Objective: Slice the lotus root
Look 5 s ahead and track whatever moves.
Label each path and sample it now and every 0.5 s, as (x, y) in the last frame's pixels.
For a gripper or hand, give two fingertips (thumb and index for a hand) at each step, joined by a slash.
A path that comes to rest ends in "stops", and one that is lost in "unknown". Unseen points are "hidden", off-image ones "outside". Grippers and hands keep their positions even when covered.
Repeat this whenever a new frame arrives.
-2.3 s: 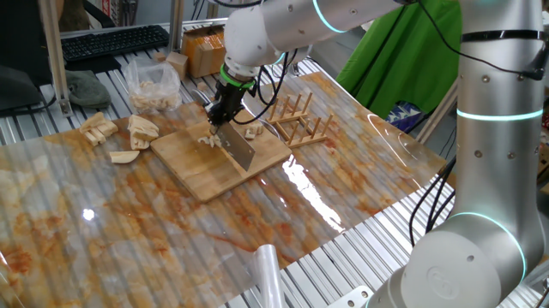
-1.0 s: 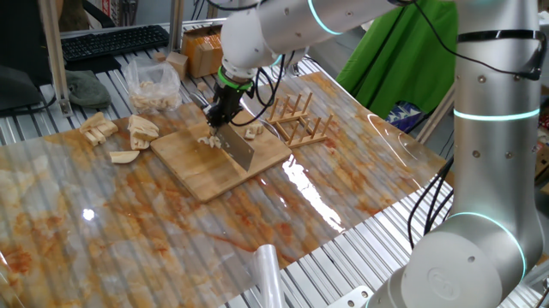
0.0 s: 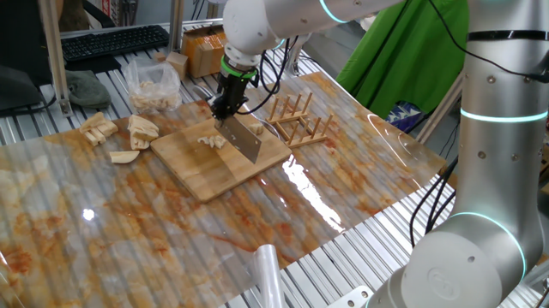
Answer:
steel cleaver: (238, 135) (235, 138) (233, 140) (232, 140) (232, 141) (232, 145) (230, 142) stops
gripper: (219, 125)/(219, 124) (218, 125)/(219, 125) (214, 131)/(214, 131) stops

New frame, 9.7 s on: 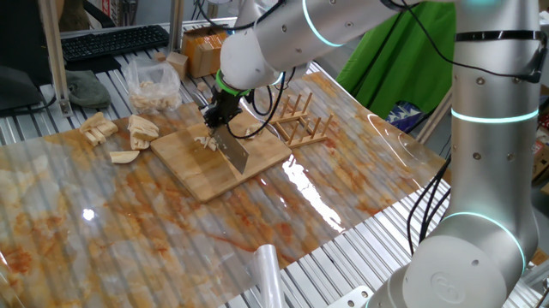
steel cleaver: (227, 145) (227, 146) (227, 147) (229, 145) (229, 145) (231, 141) (230, 132) (227, 124) stops
human hand: outside outside outside outside outside outside outside outside (172, 80)/(176, 95) (195, 99)/(201, 113) (205, 107)/(209, 120)
gripper: (211, 131)/(211, 131) (213, 128)/(213, 128) (210, 132)/(210, 132) (211, 132)/(211, 132) (212, 132)/(212, 132) (213, 130)/(213, 130) (213, 124)/(213, 124) (208, 113)/(209, 113) (207, 110)/(208, 110) stops

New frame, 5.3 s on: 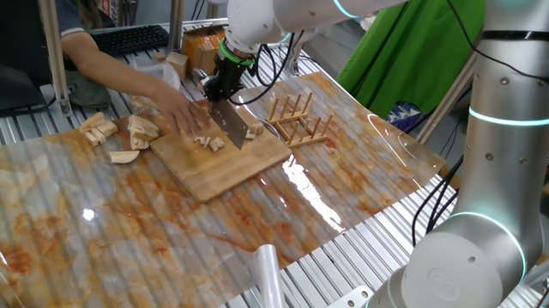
steel cleaver: (226, 121) (227, 118) (227, 118) (231, 122) (235, 129) (236, 132) (236, 135) (236, 137) (234, 139) (231, 144) (234, 139)
gripper: (210, 107)/(210, 107) (209, 107)/(210, 107) (208, 108)/(208, 108) (208, 111)/(209, 111) (214, 120)/(214, 120) (214, 123)/(215, 123) (215, 126)/(216, 126) (216, 126)/(216, 126) (212, 132)/(212, 132) (211, 133)/(211, 133) (214, 128)/(214, 128)

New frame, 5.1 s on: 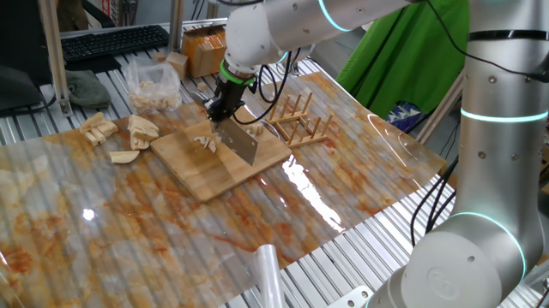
steel cleaver: (234, 139) (232, 137) (228, 140) (226, 135) (226, 127) (231, 127) (230, 133) (229, 138) (230, 136) (230, 132) (229, 128)

